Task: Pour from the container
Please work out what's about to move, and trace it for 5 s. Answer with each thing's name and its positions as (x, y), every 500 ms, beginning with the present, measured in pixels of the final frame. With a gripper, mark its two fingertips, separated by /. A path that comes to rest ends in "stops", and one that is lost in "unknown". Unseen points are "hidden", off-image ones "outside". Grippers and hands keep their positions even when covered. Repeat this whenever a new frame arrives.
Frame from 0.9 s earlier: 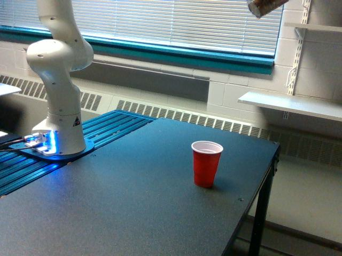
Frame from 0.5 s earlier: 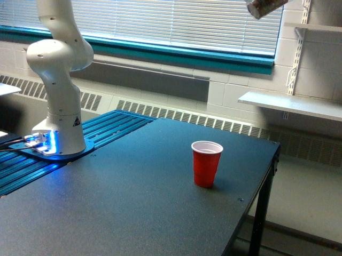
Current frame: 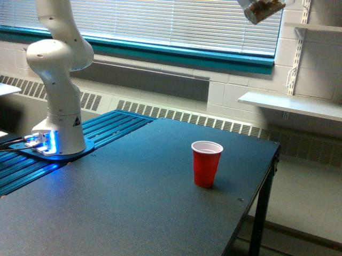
clear plastic cup: (268, 4) (261, 11) (238, 28) (216, 45) (193, 62) (188, 72) (182, 82) (182, 89) (185, 94) (187, 93) (187, 92)
brown almonds: (263, 11) (256, 17) (233, 34) (210, 52) (186, 69) (181, 79) (175, 88) (176, 95) (180, 99) (182, 99) (183, 99)
robot gripper: (266, 1)/(260, 0) (259, 7)/(253, 4) (237, 25)/(230, 21) (214, 43)/(208, 39) (191, 61)/(186, 57) (186, 72)/(182, 67) (181, 82)/(178, 77) (181, 89)/(177, 83) (183, 92)/(180, 86) (186, 91)/(182, 86) (186, 89)/(183, 84)

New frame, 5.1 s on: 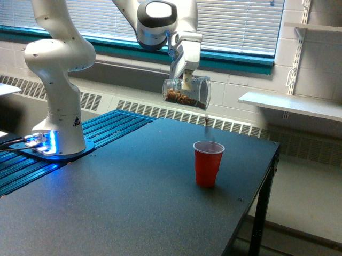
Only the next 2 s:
brown almonds: (183, 99) (185, 100) (190, 103) hidden hidden
robot gripper: (186, 89)/(183, 84) (187, 88)/(183, 83) (187, 85)/(183, 81) (188, 82)/(184, 79) (189, 81)/(185, 77)

